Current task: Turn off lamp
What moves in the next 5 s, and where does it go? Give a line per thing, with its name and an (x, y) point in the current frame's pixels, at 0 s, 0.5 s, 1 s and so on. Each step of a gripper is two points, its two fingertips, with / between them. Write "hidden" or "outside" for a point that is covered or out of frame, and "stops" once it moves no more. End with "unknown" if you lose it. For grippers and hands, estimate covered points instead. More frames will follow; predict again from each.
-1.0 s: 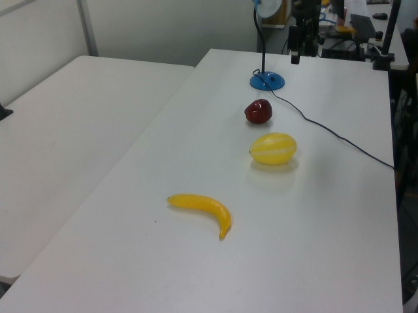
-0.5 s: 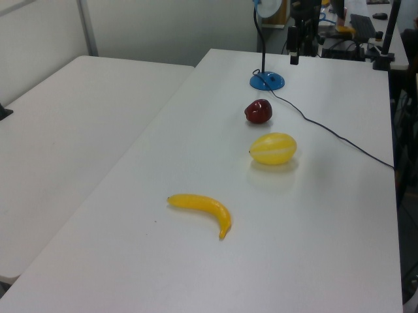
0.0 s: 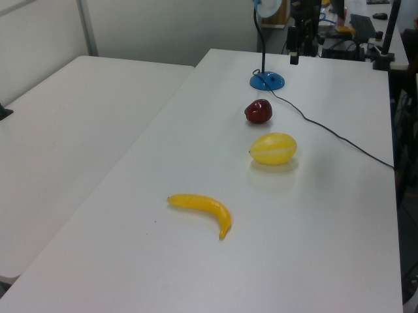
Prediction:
gripper: (307, 54)/(295, 64) (307, 56)/(294, 65) (303, 61)/(301, 62) (295, 45)/(294, 45) (279, 58)/(279, 58) (277, 63)/(277, 63) (279, 69)/(279, 69) (277, 72)/(277, 72) (277, 76)/(277, 76) (276, 78)/(275, 78) (275, 79)/(275, 79)

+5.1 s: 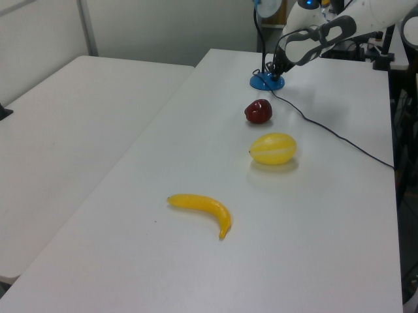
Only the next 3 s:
gripper: (275, 79)/(275, 79) (275, 79)/(275, 79) (276, 83)/(276, 83) (276, 77)/(275, 77) (277, 70)/(277, 70) (296, 73)/(296, 73) (307, 66)/(302, 71)

